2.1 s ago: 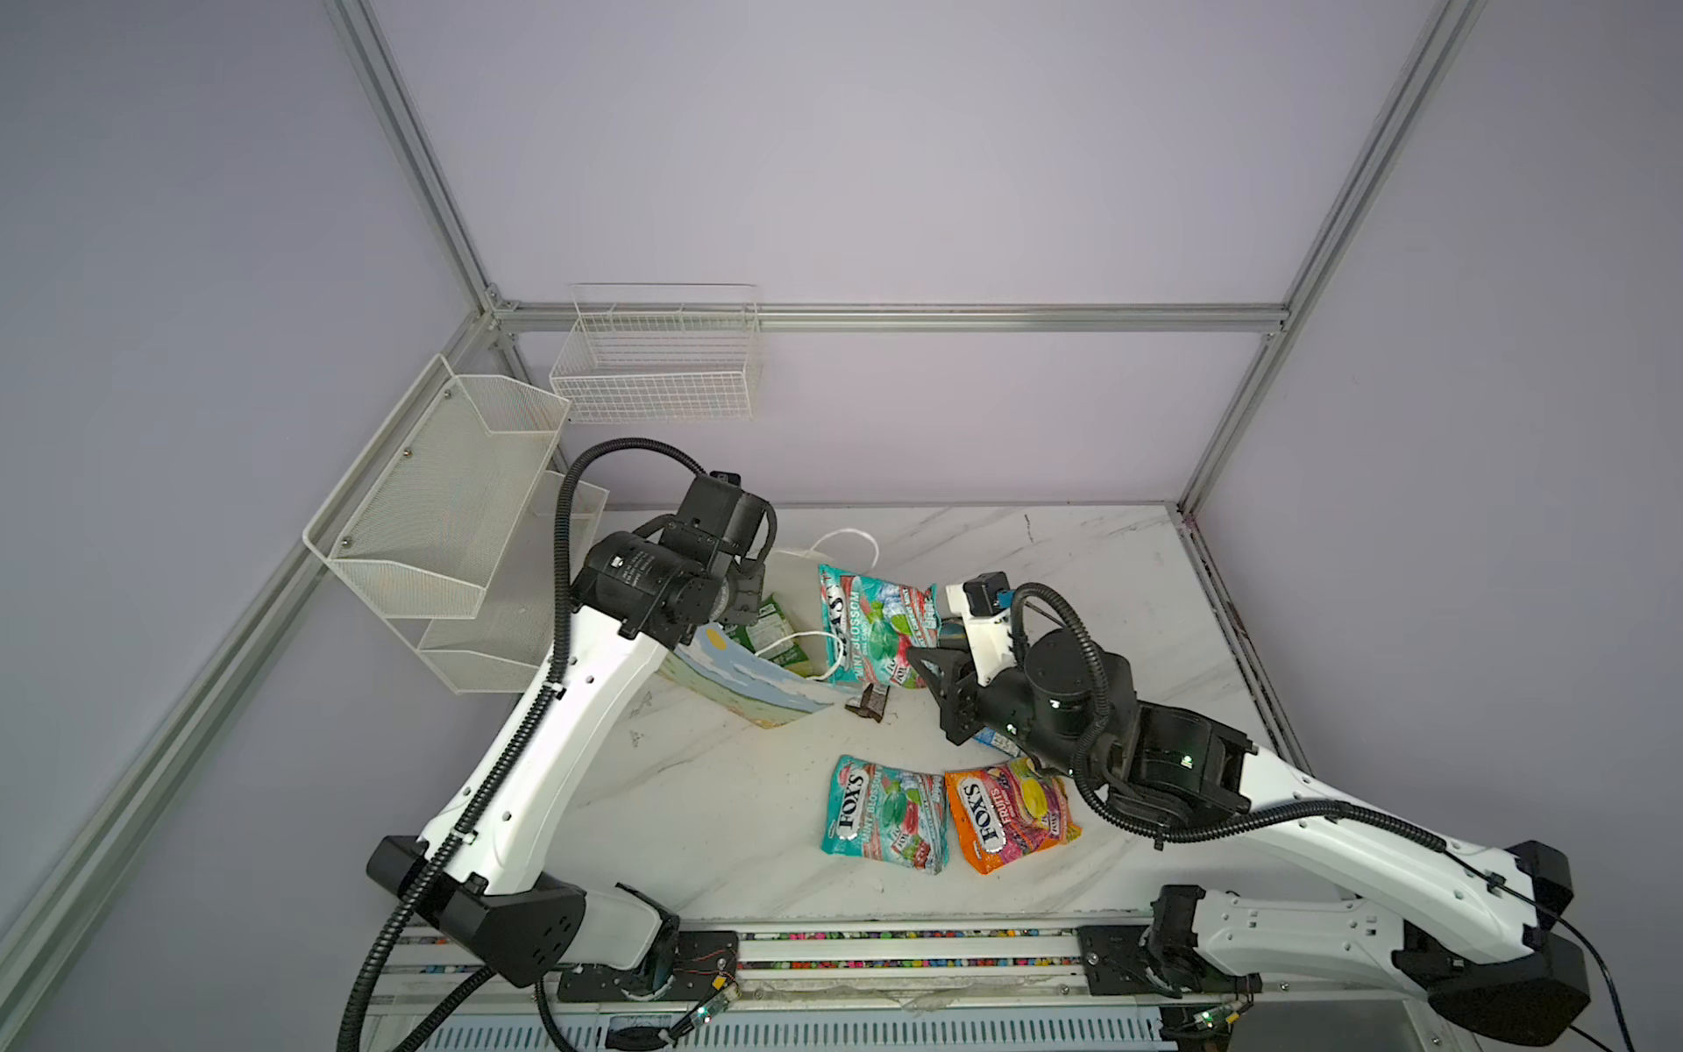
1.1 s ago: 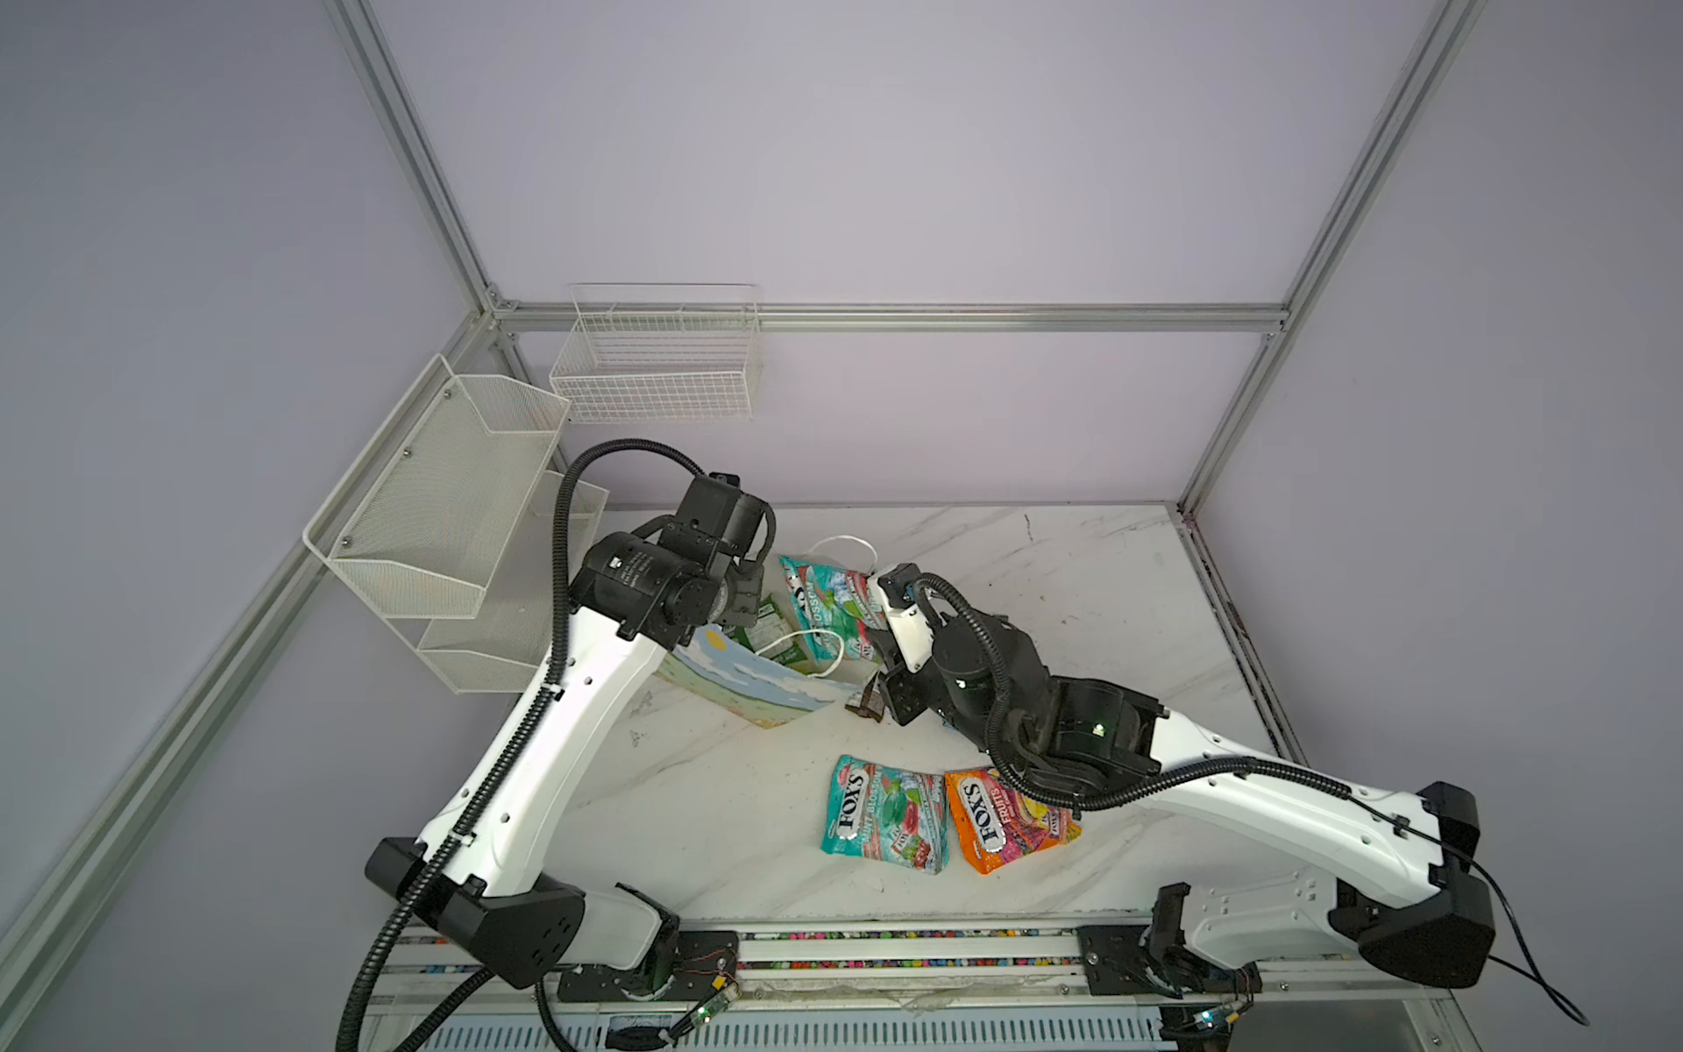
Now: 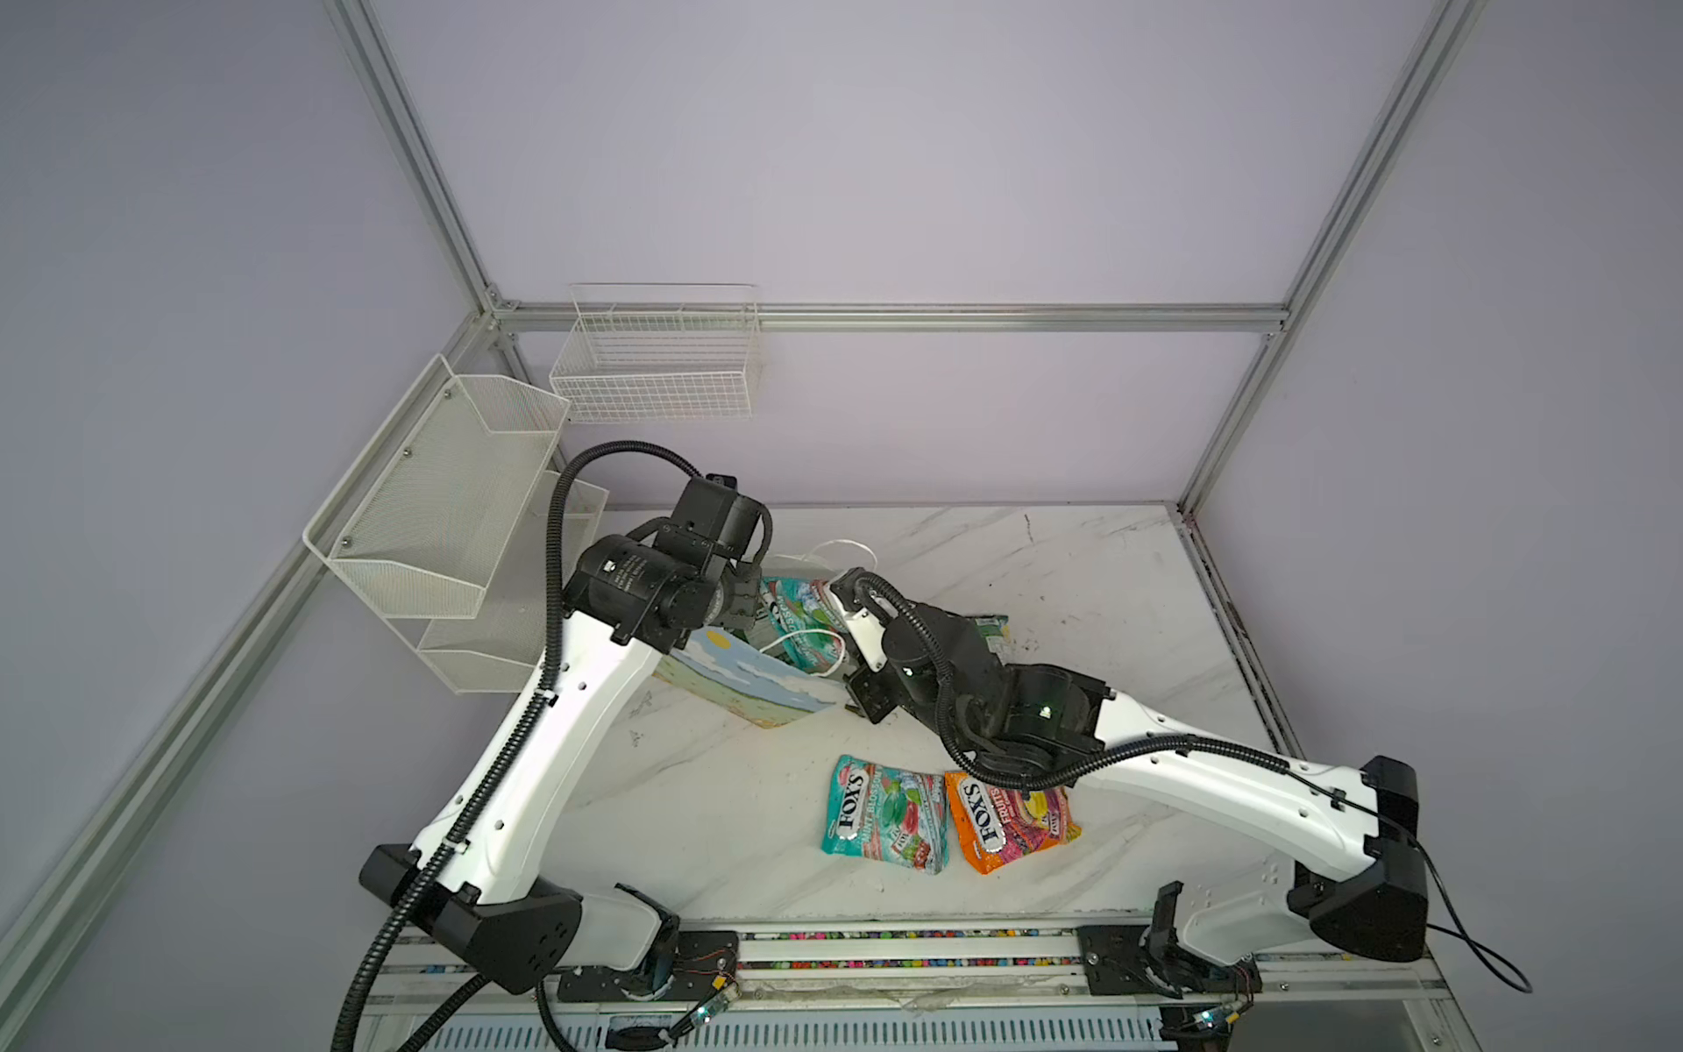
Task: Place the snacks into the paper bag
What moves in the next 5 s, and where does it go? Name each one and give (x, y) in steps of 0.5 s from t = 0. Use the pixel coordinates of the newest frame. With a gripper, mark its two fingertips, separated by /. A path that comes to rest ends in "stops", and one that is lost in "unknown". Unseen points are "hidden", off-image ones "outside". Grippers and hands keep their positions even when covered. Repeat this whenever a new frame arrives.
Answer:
teal Fox's candy bag: (799, 623) (794, 626) (791, 630) (789, 647) (786, 665) stops
robot's right gripper: (839, 638)/(849, 629) (830, 638)/(840, 630) (825, 637)/(834, 629) (811, 639)/(837, 616) (828, 630)/(861, 604) (874, 654)/(916, 628) (889, 680)/(940, 656) (890, 698)/(946, 678) (896, 718)/(954, 702) (904, 762)/(961, 751) (916, 795)/(971, 792)

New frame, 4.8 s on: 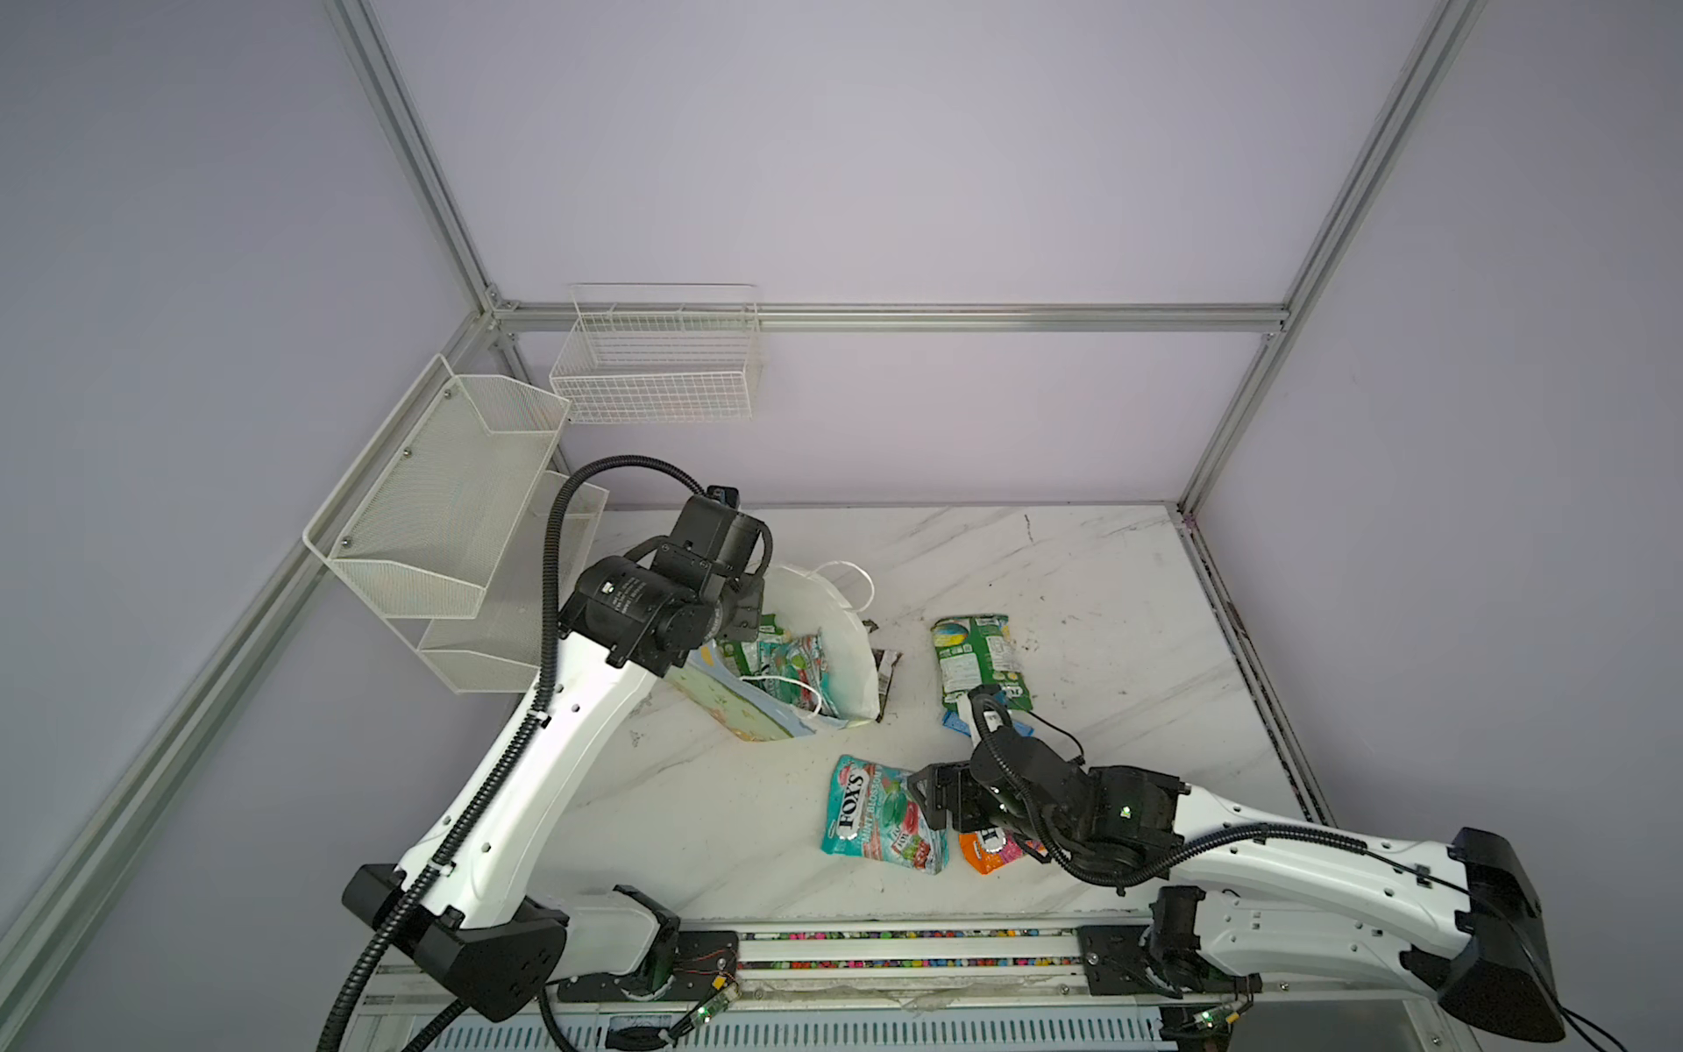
teal Fox's candy bag: (884, 813) (884, 813) (884, 813) (884, 813) (882, 812) (873, 810) (870, 810) (870, 810) (884, 784) (905, 763) (917, 735)
robot's right gripper: (910, 781)/(968, 774) (918, 812)/(966, 815) (916, 819)/(956, 826) (915, 826)/(954, 834) (908, 824)/(939, 831) (915, 826)/(930, 830) (921, 825)/(923, 825) (924, 815)/(926, 815) (928, 789)/(930, 789) (939, 770)/(942, 770) (937, 744)/(940, 743)

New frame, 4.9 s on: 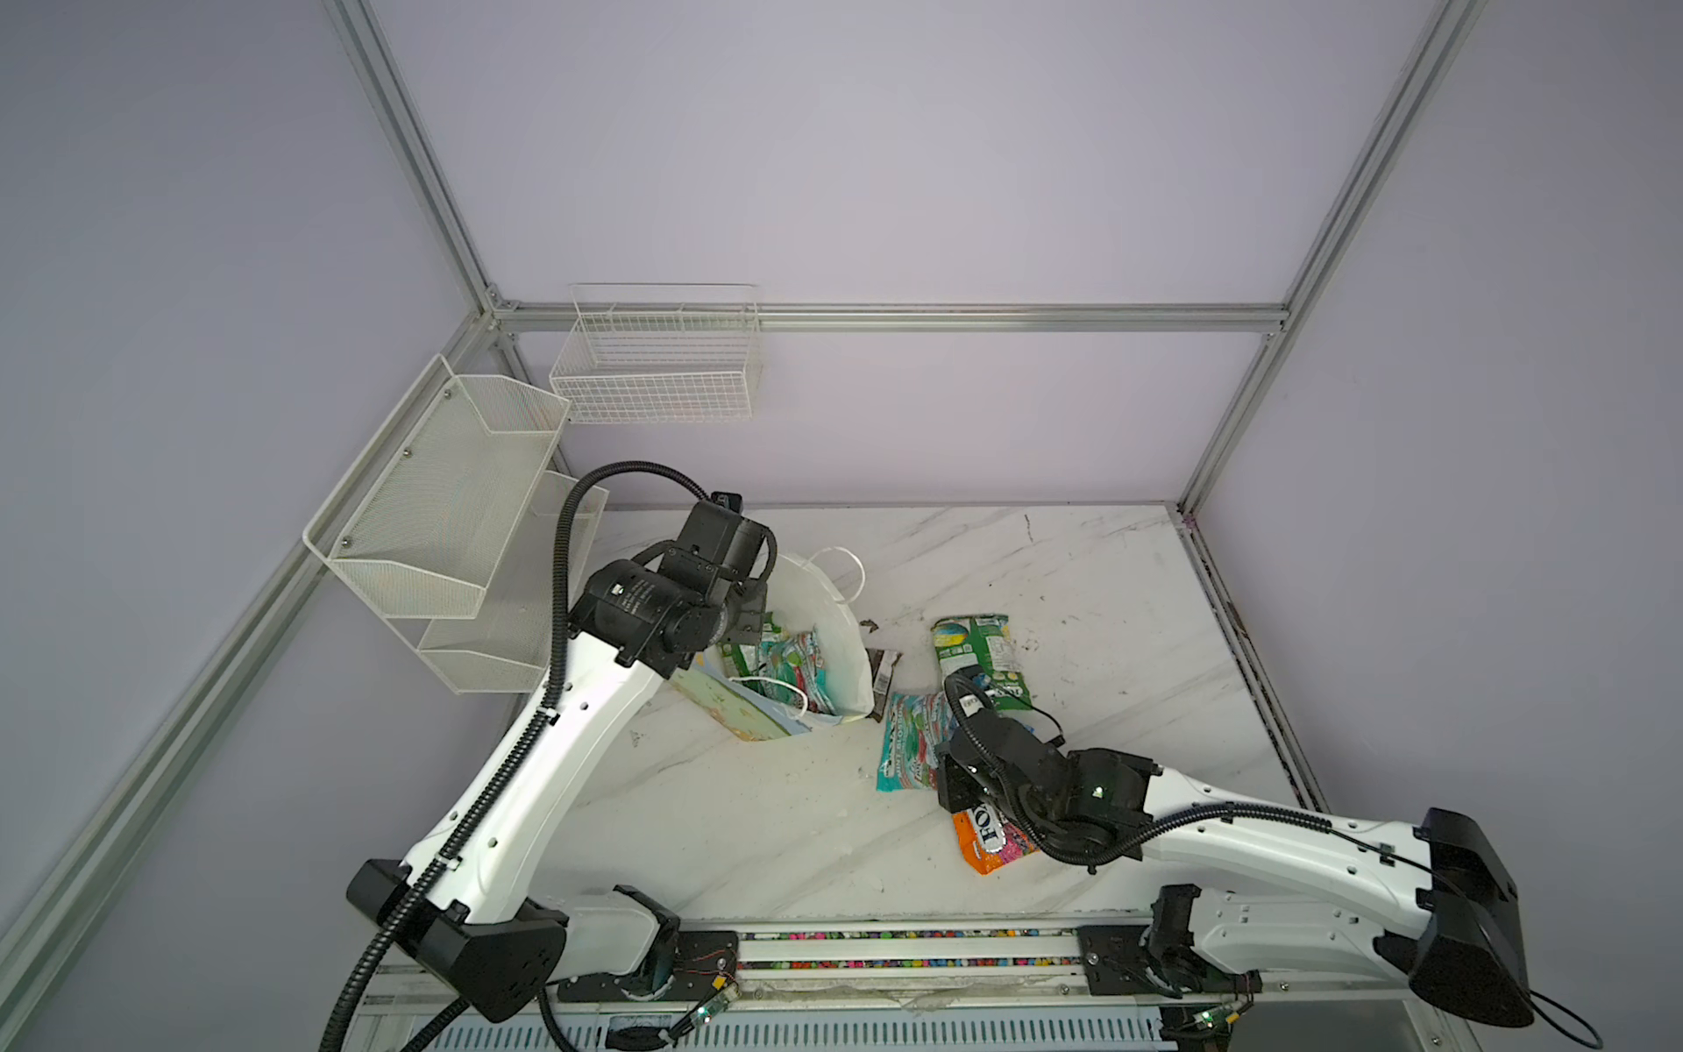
teal Fox's candy bag: (918, 742) (915, 707) (913, 694) (917, 676) (918, 656) (911, 640) (885, 632) (836, 626) (821, 635) (811, 640) (798, 642)
robot's right gripper: (937, 750)/(940, 749) (935, 721)/(938, 719) (934, 697)/(937, 695) (943, 677)/(946, 676) (955, 651)/(958, 649) (956, 634)/(959, 632) (929, 621)/(932, 620) (884, 615)/(887, 613) (859, 612)/(862, 610) (846, 615)/(849, 613) (838, 624)/(842, 622)

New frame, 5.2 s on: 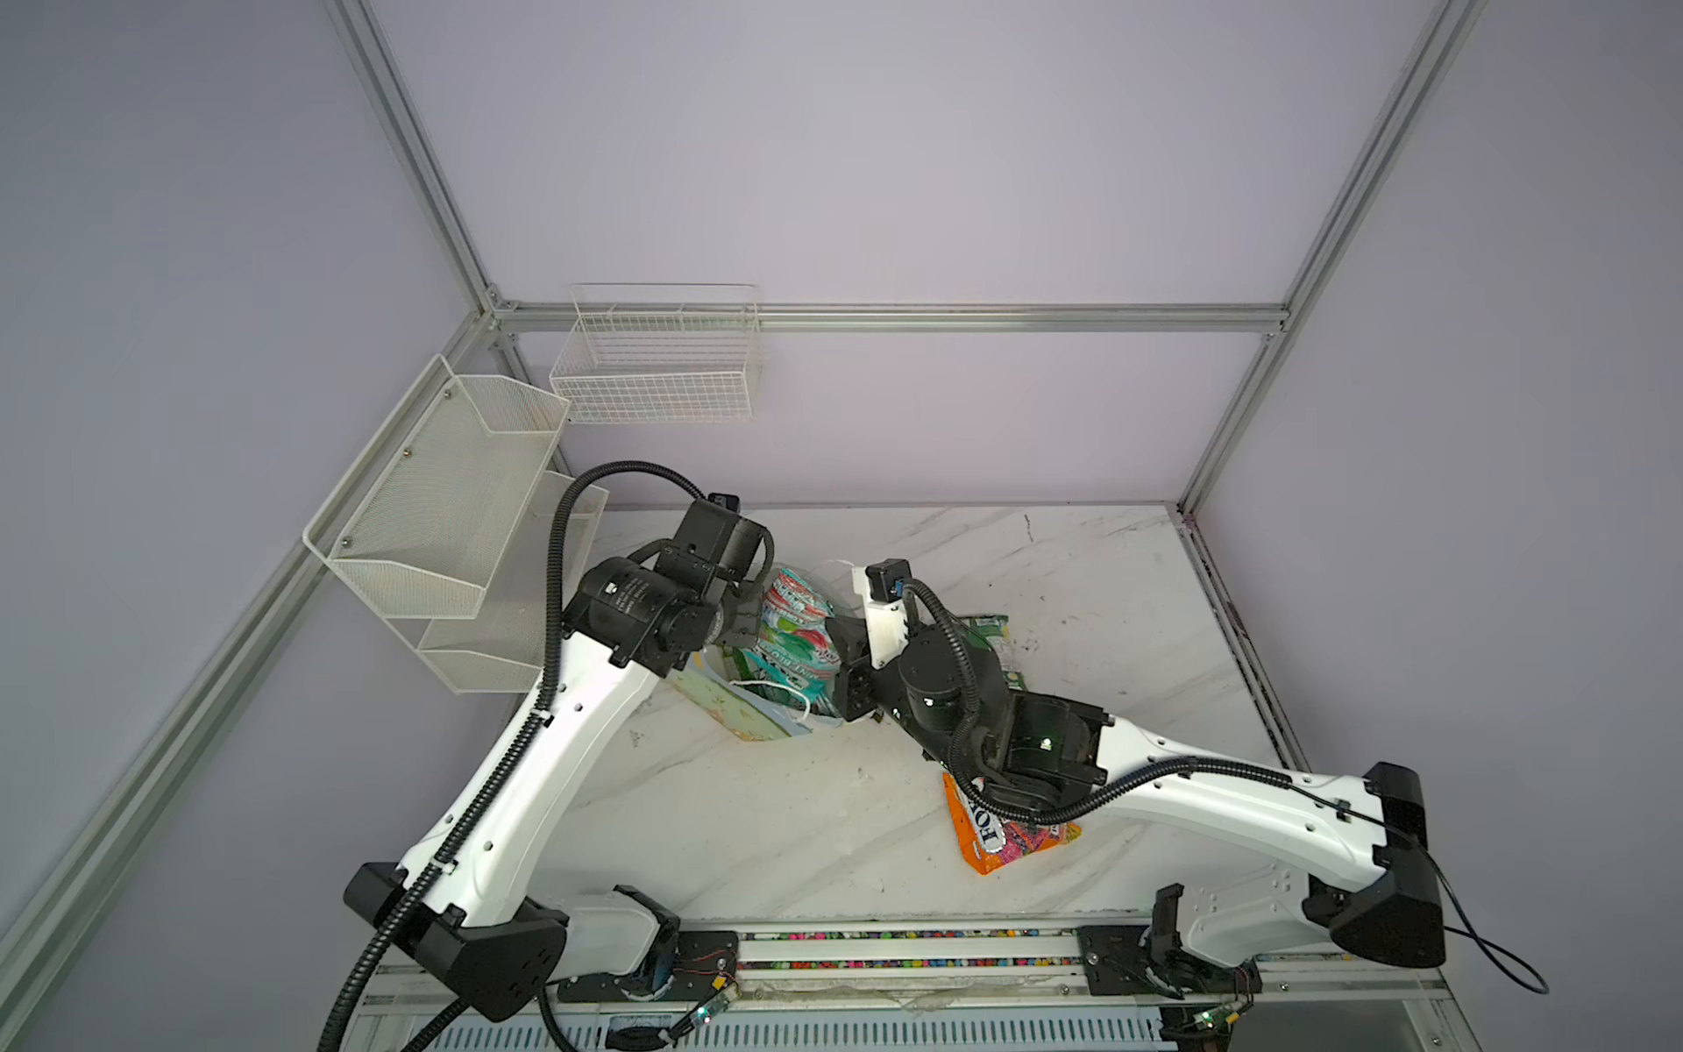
teal Fox's candy bag: (792, 642) (773, 665) stops
robot's right gripper: (825, 623)/(828, 622) (779, 667)/(819, 643) (843, 638)/(897, 619) (884, 642)/(936, 635) (910, 641)/(961, 640) (906, 650)/(957, 651) (885, 670)/(935, 672) (866, 652)/(920, 659) (864, 664)/(914, 675) stops

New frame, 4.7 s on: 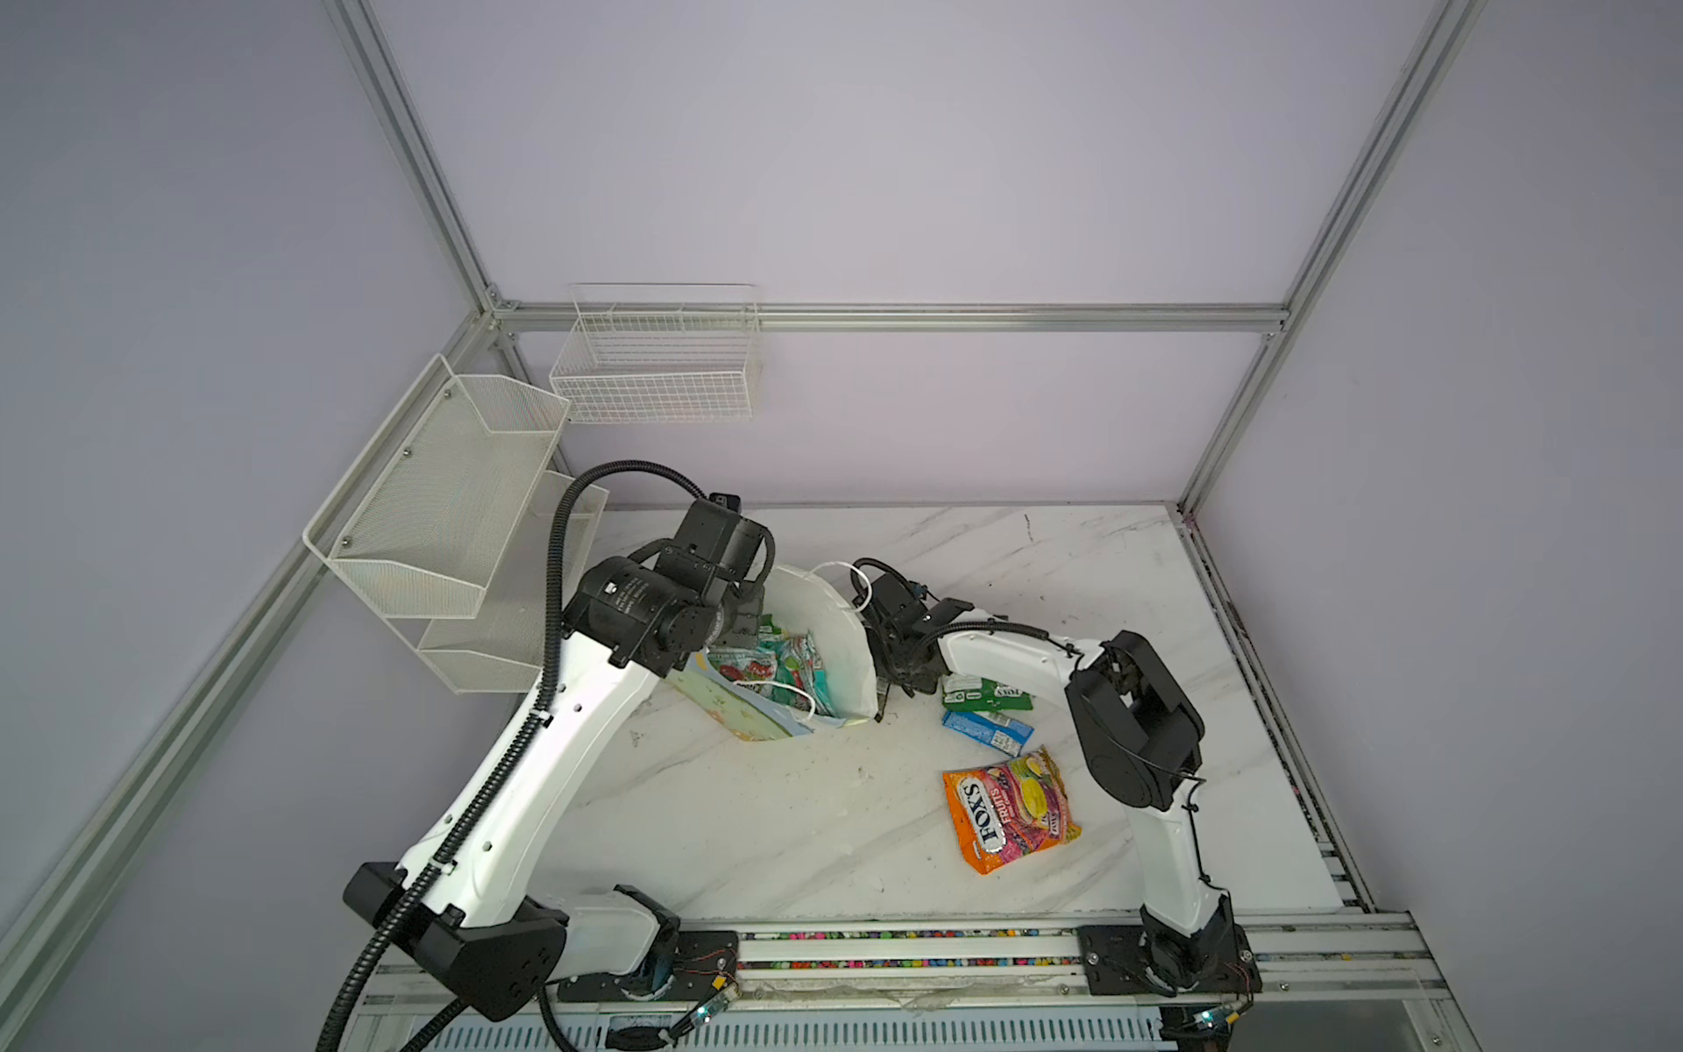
small brown snack packet: (878, 684) (878, 684) (878, 684) (895, 690) (906, 687) (911, 675) (921, 652) (923, 629) (928, 620) (928, 613) (914, 614)
robot's right gripper: (863, 660)/(911, 674) (861, 660)/(909, 673) (866, 658)/(898, 665) (892, 667)/(909, 670) (901, 663)/(916, 665) (908, 651)/(919, 653) (922, 619)/(929, 620) (928, 604)/(932, 605) (935, 593)/(938, 594) (931, 589)/(934, 589) (921, 585)/(924, 585)

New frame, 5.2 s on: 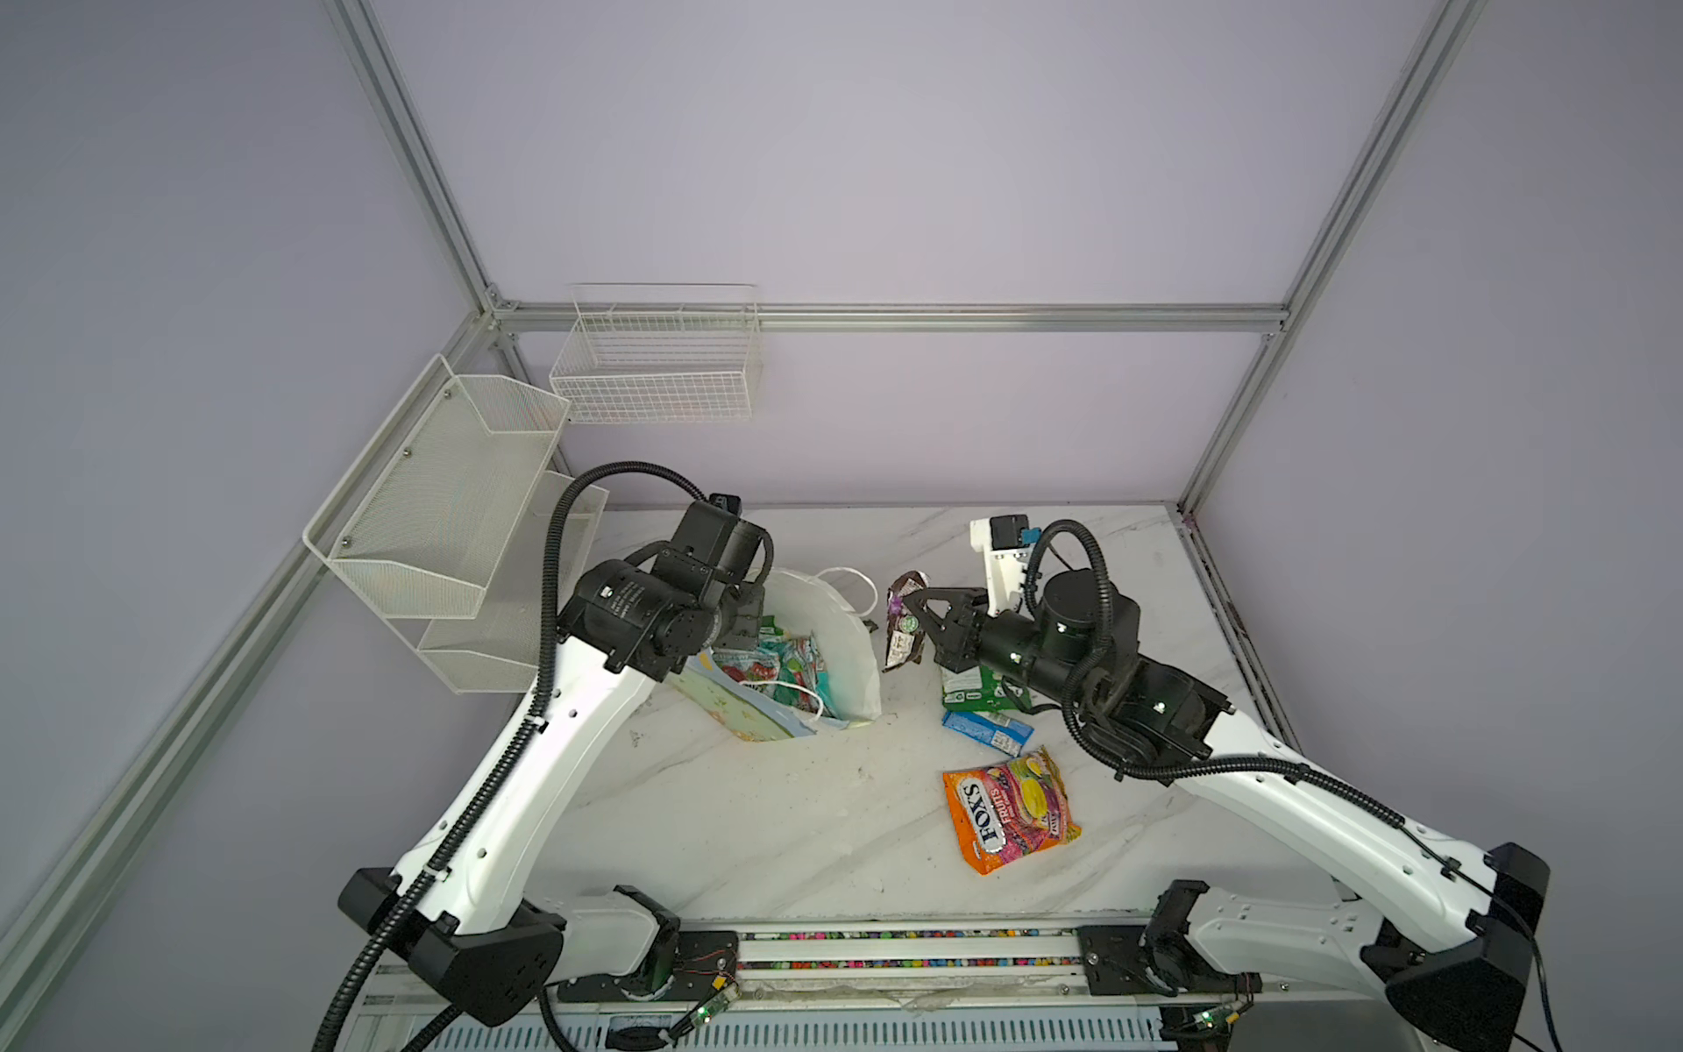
small brown snack packet: (905, 618) (879, 627) (862, 628) (849, 626) (838, 629) (821, 631) (807, 631) (799, 630) stops
robot's right gripper: (905, 596)/(908, 595) (872, 608)/(875, 606) (855, 606)/(858, 604) (845, 604)/(848, 602) (831, 607)/(834, 605) (813, 607)/(815, 605) (798, 610)/(801, 608) (794, 606)/(797, 604) (789, 611)/(792, 610) stops

